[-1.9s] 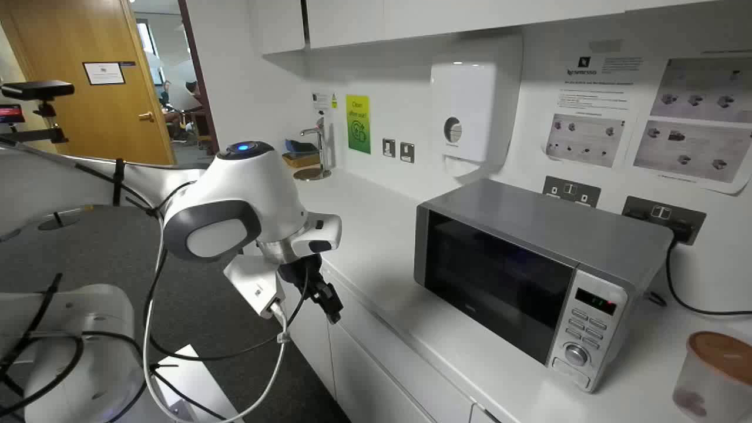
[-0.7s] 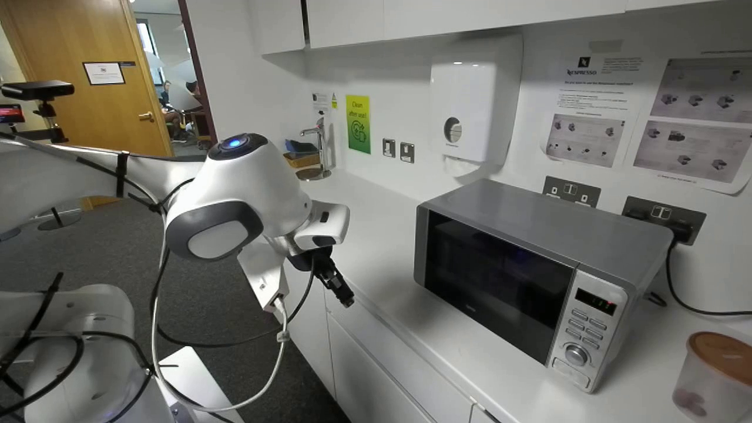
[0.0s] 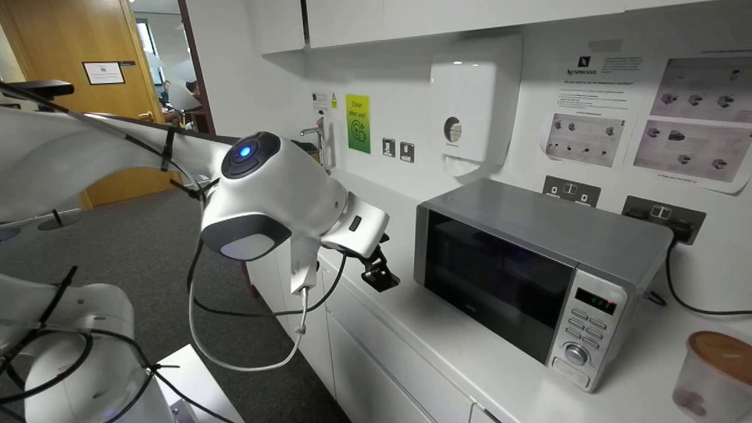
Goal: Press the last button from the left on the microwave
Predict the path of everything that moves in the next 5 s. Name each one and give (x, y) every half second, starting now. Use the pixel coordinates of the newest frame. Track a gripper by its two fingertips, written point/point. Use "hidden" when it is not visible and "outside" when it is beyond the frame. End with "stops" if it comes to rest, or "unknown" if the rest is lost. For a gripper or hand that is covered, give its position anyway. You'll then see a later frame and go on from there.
gripper: (396, 282)/(385, 243) (399, 283)/(396, 242) (400, 283)/(396, 242) (450, 276)/(455, 224) (521, 250)/(537, 193) (550, 239)/(561, 177) (550, 242)/(561, 180) (549, 242)/(561, 181) (555, 253)/(563, 189) (562, 293)/(572, 229) (545, 315)/(558, 260)

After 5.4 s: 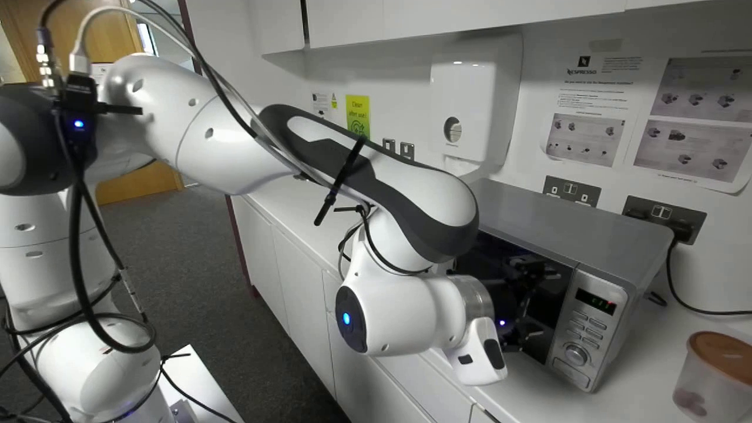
gripper: (536, 327)/(551, 278) (563, 359)/(581, 313) (601, 345)/(606, 325) (598, 340)/(598, 340) (589, 335)/(589, 335) (578, 331)/(578, 331) (570, 343)/(570, 343) (567, 341)/(567, 341) (568, 340)/(568, 340) (577, 338)/(577, 338) (579, 349)/(579, 349)

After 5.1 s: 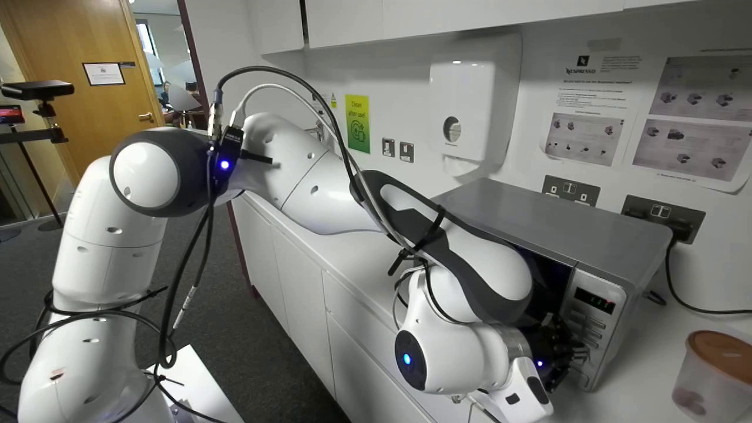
gripper: (578, 349)/(578, 349) (576, 343)/(576, 343) (576, 342)/(576, 342) (572, 341)/(572, 341) (572, 341)/(572, 341) (571, 340)/(571, 340) (564, 333)/(564, 333) (563, 329)/(563, 329) (530, 368)/(530, 368) (431, 367)/(431, 367) (401, 400)/(401, 400)

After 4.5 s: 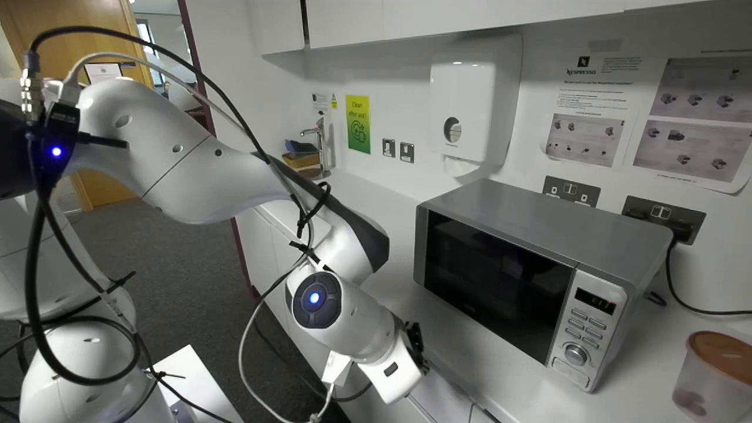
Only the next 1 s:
gripper: (426, 369)/(426, 369) (402, 399)/(402, 399) (411, 358)/(411, 358)

